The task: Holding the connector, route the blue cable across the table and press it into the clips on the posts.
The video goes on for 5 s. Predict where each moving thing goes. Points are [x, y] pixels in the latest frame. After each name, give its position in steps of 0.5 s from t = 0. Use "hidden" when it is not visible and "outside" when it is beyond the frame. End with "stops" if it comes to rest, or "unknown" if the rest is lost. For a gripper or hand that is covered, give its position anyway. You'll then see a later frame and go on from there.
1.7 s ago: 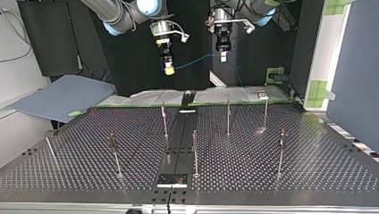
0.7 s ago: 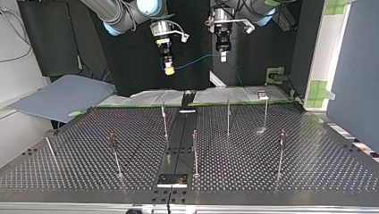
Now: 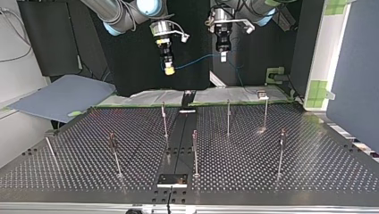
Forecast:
blue cable with connector: [221, 57] [221, 57] [221, 56] [221, 55] [221, 54] [221, 53] [221, 54] [227, 62] [234, 72] [241, 78] [250, 87]
robot's left gripper: [224, 61] [224, 61] [224, 61] [223, 61] [223, 61] [223, 56] [222, 57] [229, 63] [246, 78] [257, 88] [273, 95]
robot's right gripper: [171, 71] [171, 71] [171, 71] [171, 68] [171, 66] [171, 66] [172, 66] [178, 78] [187, 90] [198, 95] [202, 103]

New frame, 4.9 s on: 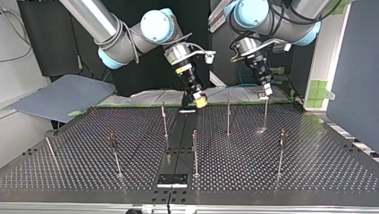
blue cable with connector: [247, 85] [260, 95] [274, 106] [277, 115] [281, 124] [282, 129] [279, 136] [277, 139] [275, 138] [273, 136] [270, 134]
robot's left gripper: [269, 94] [290, 103] [300, 118] [299, 125] [306, 133] [310, 141] [308, 148] [302, 152] [303, 145] [296, 134] [289, 122]
robot's right gripper: [202, 101] [206, 110] [212, 117] [217, 130] [225, 136] [227, 136] [224, 143] [222, 148] [221, 146] [218, 140] [213, 134]

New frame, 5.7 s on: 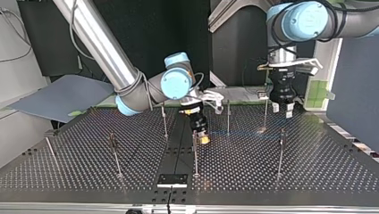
blue cable with connector: [268, 135] [267, 136] [267, 136] [266, 137] [266, 136] [266, 135] [266, 130] [265, 119] [264, 114] stops
robot's left gripper: [283, 114] [266, 124] [249, 130] [256, 139] [257, 142] [261, 142] [255, 135] [254, 123] [254, 108] [251, 101] [245, 102]
robot's right gripper: [204, 136] [202, 137] [199, 139] [199, 139] [199, 139] [198, 139] [198, 137] [196, 122] [196, 114] [196, 111] [197, 107]

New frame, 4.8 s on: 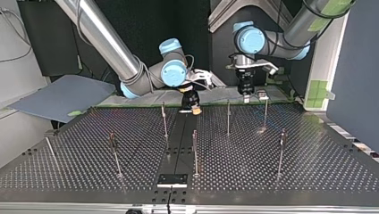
blue cable with connector: [263, 111] [262, 113] [262, 115] [262, 118] [261, 119] [261, 120] stops
robot's left gripper: [247, 102] [242, 102] [242, 109] [246, 119] [247, 120] [247, 114] [245, 104] [240, 96] [229, 92] [218, 97] [215, 105]
robot's right gripper: [197, 107] [196, 107] [192, 111] [187, 115] [186, 117] [186, 116] [186, 116] [186, 116] [183, 118] [180, 117] [179, 117]

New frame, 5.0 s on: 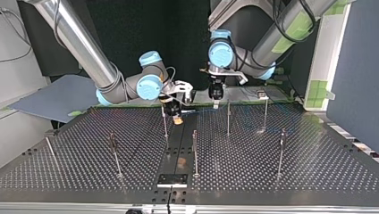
blue cable with connector: [258, 121] [258, 121] [258, 121] [258, 121] [257, 120] [254, 118] [248, 114] [241, 110] [238, 109] [237, 109] [234, 109]
robot's left gripper: [215, 105] [212, 117] [211, 114] [209, 112] [213, 116] [214, 117] [214, 121] [220, 130] [216, 134] [217, 143] [217, 154]
robot's right gripper: [179, 117] [178, 118] [178, 118] [178, 118] [178, 121] [174, 123] [167, 131] [159, 138] [163, 135] [163, 137] [156, 144]

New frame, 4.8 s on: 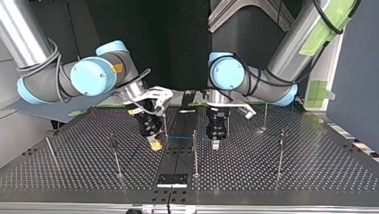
blue cable with connector: [235, 109] [233, 108] [232, 108] [232, 107] [231, 105] [229, 105] stops
robot's left gripper: [216, 148] [219, 158] [216, 153] [212, 144] [208, 130] [197, 120] [174, 119] [173, 127] [175, 143] [173, 149] [174, 144]
robot's right gripper: [159, 141] [152, 146] [151, 146] [151, 146] [149, 146] [141, 147] [137, 144] stops

